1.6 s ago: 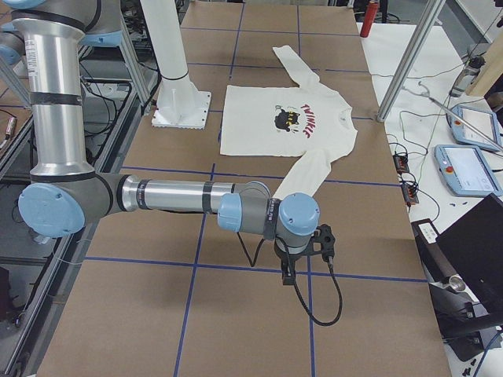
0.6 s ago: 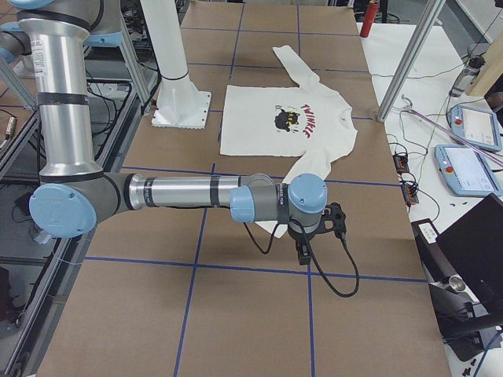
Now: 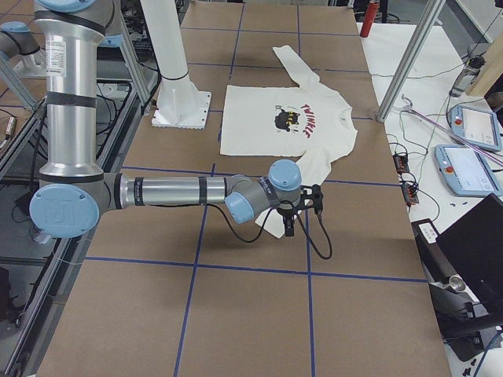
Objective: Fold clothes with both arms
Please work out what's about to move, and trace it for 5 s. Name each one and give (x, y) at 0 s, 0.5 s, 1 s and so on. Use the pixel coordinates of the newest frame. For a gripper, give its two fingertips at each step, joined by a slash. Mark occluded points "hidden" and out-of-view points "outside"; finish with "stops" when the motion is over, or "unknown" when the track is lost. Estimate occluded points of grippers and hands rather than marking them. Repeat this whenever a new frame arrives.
white long-sleeve printed shirt: (291, 134) (291, 134) (291, 134) (291, 134) (291, 134) (291, 133) (291, 131) (291, 128) (290, 122) (289, 118) (288, 116)
robot's right gripper: (287, 206)/(288, 230) (275, 202)/(276, 223) (273, 214)/(273, 235) (272, 219)/(272, 240) (271, 222)/(271, 236) (272, 222)/(272, 225) (276, 210)/(276, 210) (298, 174)/(298, 174) (333, 120)/(333, 120) (331, 67)/(331, 68) (319, 72)/(319, 72)

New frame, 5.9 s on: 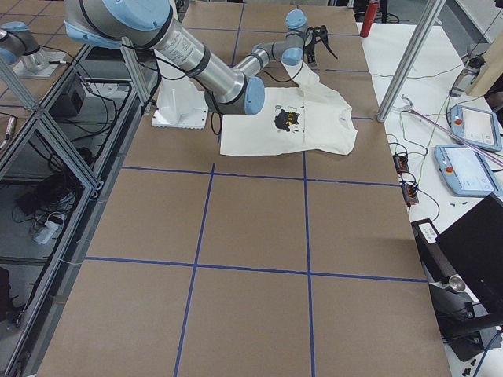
robot's left gripper: outside outside/(291, 2) (289, 13)/(289, 19) (281, 30)/(283, 36) (283, 37)/(286, 44) (283, 40)/(286, 47) (281, 44)/(283, 51) (281, 46)/(283, 51) (282, 49)/(282, 49) (282, 48)/(282, 49) (295, 51)/(295, 51)
robot's right gripper: (313, 56)/(314, 66) (314, 55)/(314, 71) (316, 83)/(316, 98) (309, 119)/(312, 135) (303, 138)/(307, 155) (301, 140)/(305, 157) (301, 140)/(305, 157) (302, 140)/(305, 157) (302, 140)/(305, 157) (302, 141)/(306, 158) (301, 153)/(304, 171)

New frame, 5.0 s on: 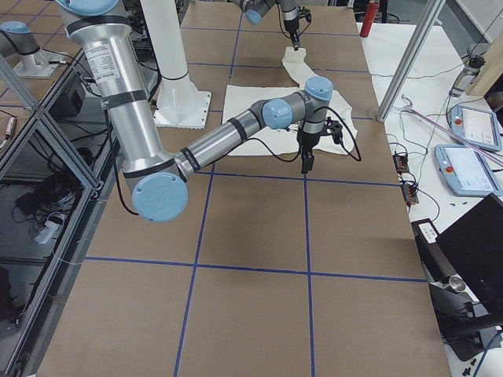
robot's left gripper: (295, 51)/(295, 51) (314, 51)/(314, 52) (333, 87)/(333, 87) (326, 110)/(326, 110) (316, 119)/(322, 122) (305, 108)/(308, 114) (289, 83)/(289, 90) (276, 59)/(273, 66) (275, 56)/(272, 63) stops
robot's right gripper: (301, 153)/(304, 171) (296, 169)/(299, 189) (296, 171)/(298, 190) (296, 170)/(298, 190) (297, 170)/(299, 189) (296, 161)/(298, 181) (282, 141)/(280, 159) (247, 134)/(243, 149) (230, 137)/(225, 152) (229, 144)/(224, 157) (229, 149)/(224, 161)

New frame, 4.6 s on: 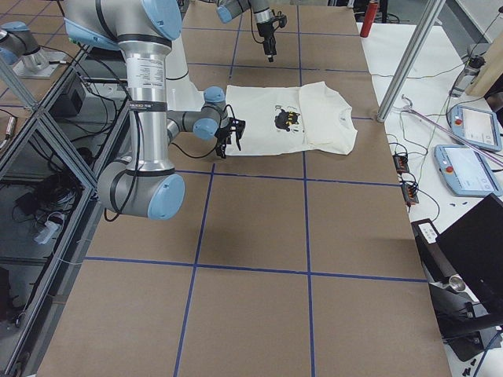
robot's left gripper: (275, 56)/(271, 63) (275, 55)/(271, 62) (275, 55)/(271, 62) (275, 55)/(271, 62) (275, 55)/(271, 62) (274, 56)/(271, 62) (255, 67)/(256, 73) (233, 78)/(235, 85) (231, 81)/(234, 89) stops
robot's right gripper: (229, 145)/(224, 158) (229, 150)/(224, 161) (227, 150)/(223, 159) (226, 149)/(222, 158) (224, 153)/(223, 156) (224, 149)/(224, 149) (226, 139)/(226, 140) (228, 138)/(228, 138) stops

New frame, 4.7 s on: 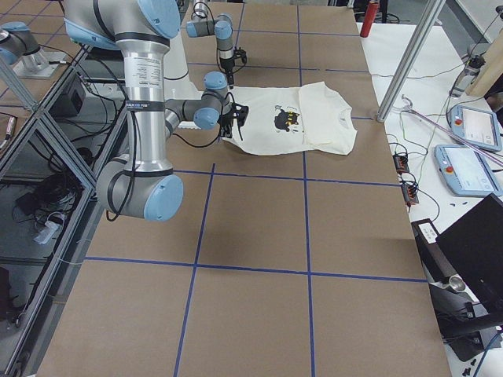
white long-sleeve printed shirt: (288, 119) (288, 119) (288, 119) (288, 118) (280, 115) (266, 111) (267, 110) (271, 110) (275, 110) (279, 110) (283, 110)
robot's left gripper: (230, 83)/(231, 89) (228, 85)/(229, 90) (228, 87)/(228, 89) (229, 85)/(229, 85) (219, 71)/(219, 71) (199, 60)/(199, 60) (207, 55)/(207, 56) (228, 50)/(228, 50) (258, 55)/(258, 55) (283, 56)/(283, 56) (289, 58)/(289, 58)
robot's right gripper: (230, 137)/(230, 138) (230, 138)/(230, 138) (231, 137)/(231, 138) (231, 137)/(231, 137) (222, 124)/(222, 125) (200, 112)/(199, 112) (206, 107)/(206, 107) (243, 111)/(243, 111) (278, 115)/(278, 115) (304, 120)/(304, 121) (310, 124)/(309, 124)

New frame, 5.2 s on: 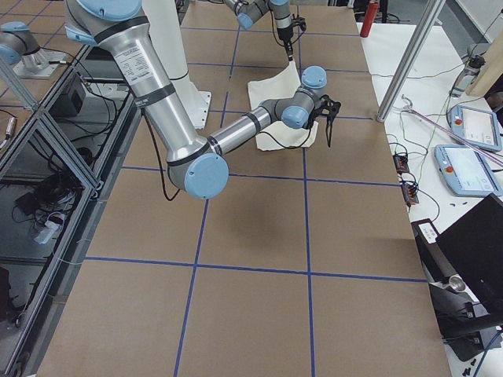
white long-sleeve printed shirt: (284, 110) (283, 111) (283, 113) (283, 114) (283, 114) (283, 114) (279, 117) (271, 122) (263, 127) (257, 130) (250, 132)
robot's left gripper: (290, 61)/(290, 61) (288, 70)/(288, 71) (287, 71)/(288, 72) (288, 60)/(292, 67) (286, 54)/(290, 61) (285, 54)/(289, 60) (285, 54)/(289, 60) (285, 54)/(289, 61) (285, 55)/(289, 61) (284, 56)/(288, 62) (270, 66)/(275, 72)
robot's right gripper: (310, 126)/(310, 126) (306, 124)/(306, 125) (307, 123)/(304, 130) (303, 119)/(296, 135) (274, 129)/(268, 145) (265, 136)/(260, 151) (267, 140)/(262, 153) (265, 145)/(265, 146) (235, 145)/(235, 146) (197, 143)/(197, 144) (209, 127)/(204, 137)

